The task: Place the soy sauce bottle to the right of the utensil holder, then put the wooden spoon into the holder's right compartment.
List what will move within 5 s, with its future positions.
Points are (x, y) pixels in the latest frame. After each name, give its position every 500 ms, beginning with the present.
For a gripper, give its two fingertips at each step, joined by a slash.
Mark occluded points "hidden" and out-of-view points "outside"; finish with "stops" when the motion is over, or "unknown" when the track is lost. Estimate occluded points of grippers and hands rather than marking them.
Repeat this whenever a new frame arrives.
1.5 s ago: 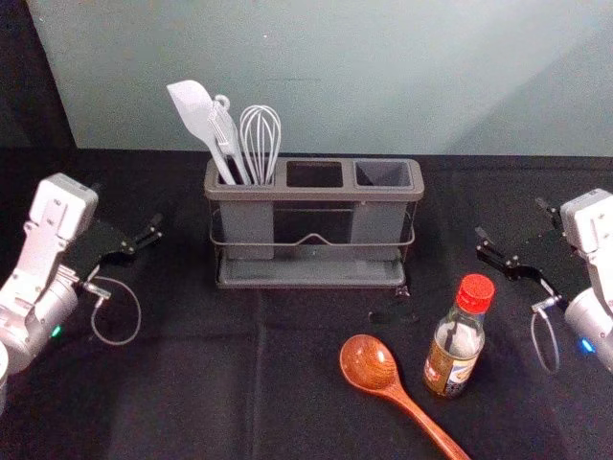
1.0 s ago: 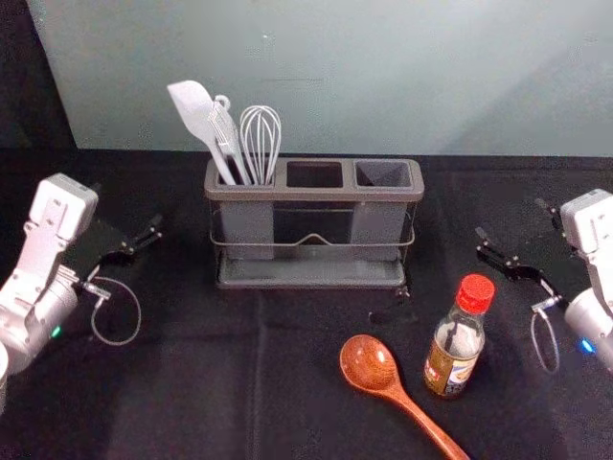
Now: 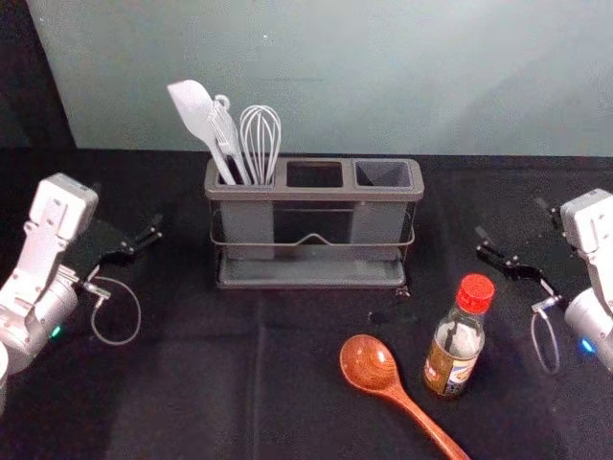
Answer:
robot's right gripper: (479, 235)/(535, 206) (479, 235)/(535, 206) (479, 235)/(535, 206) (479, 235)/(535, 206) (479, 235)/(535, 206) (485, 237)/(542, 208) (506, 275)/(562, 239) (514, 327)/(563, 277) (485, 349)/(526, 290) (443, 323)/(485, 273) (435, 314)/(478, 268)

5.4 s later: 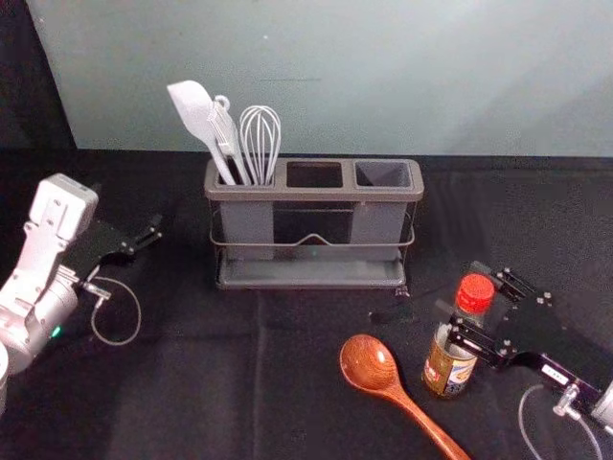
soy sauce bottle with red cap: (458, 338) (457, 340) (477, 311) (480, 265) (466, 239) (451, 228) (439, 221) stops
robot's right gripper: (436, 310)/(471, 272) (444, 302)/(461, 283) (466, 274)/(484, 257) (475, 223)/(495, 210) (464, 192)/(485, 183) (448, 181)/(467, 173) (435, 177)/(460, 167) (444, 162)/(495, 140) (423, 205)/(480, 165) (365, 315)/(410, 272) (352, 339)/(395, 296)

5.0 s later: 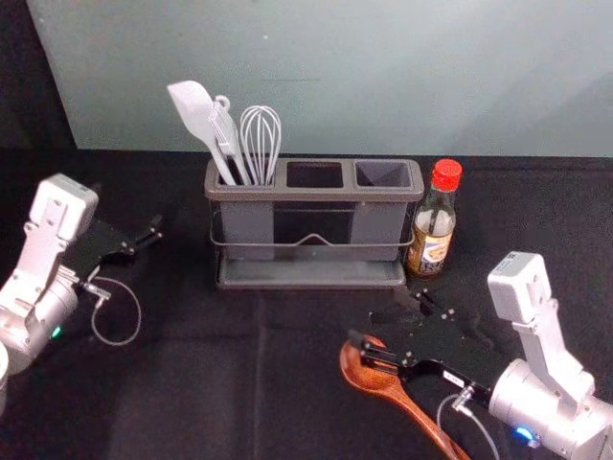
wooden spoon: (404, 400) (404, 400) (404, 400) (404, 400) (404, 400) (403, 401) (402, 402) (402, 402) (403, 398) (411, 374) (425, 348)
robot's right gripper: (352, 339)/(395, 296) (353, 339)/(396, 295) (354, 369)/(400, 327) (347, 381)/(394, 337) (340, 383)/(387, 343) (339, 387)/(387, 347) (343, 383)/(390, 344) (334, 387)/(381, 349) (337, 381)/(377, 349) (345, 359)/(386, 324) (353, 308)/(401, 267)

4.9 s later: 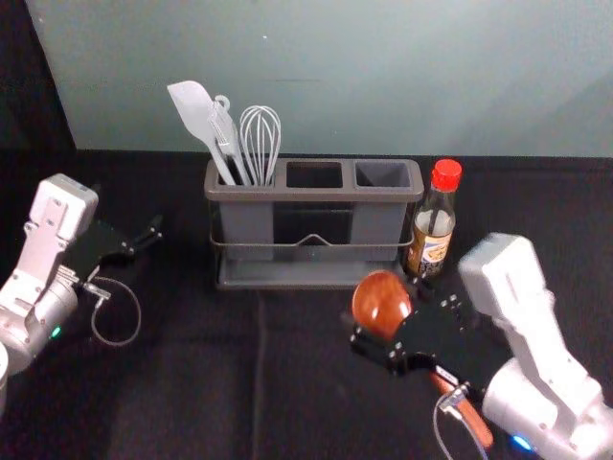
wooden spoon: (418, 356) (454, 319) (483, 289) (480, 286) (463, 255) (425, 173) (397, 101) (382, 68) (375, 126) (369, 174) (367, 176)
robot's right gripper: (347, 323)/(392, 283) (399, 258)/(460, 223) (431, 241)/(495, 213) (430, 240)/(495, 212) (415, 210)/(478, 180) (366, 117)/(426, 87) (358, 41)/(412, 21) (341, 8)/outside (355, 74)/(400, 57) (367, 71)/(420, 56) (430, 33)/(492, 25)

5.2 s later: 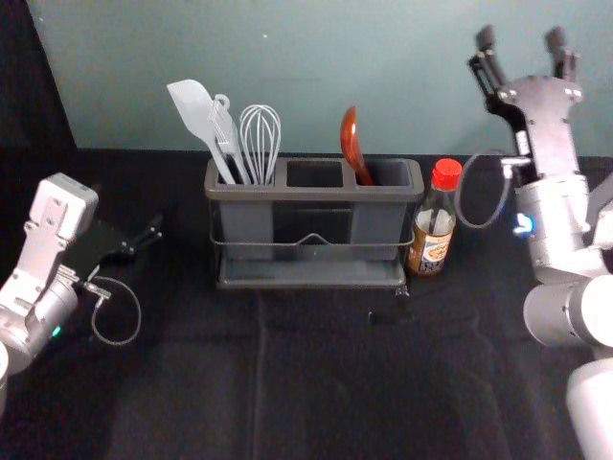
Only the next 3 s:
robot's right gripper: (482, 34)/(551, 33) (526, 101)/(595, 103) (486, 175)/(550, 156) (482, 190)/(541, 159) (491, 190)/(552, 164) stops

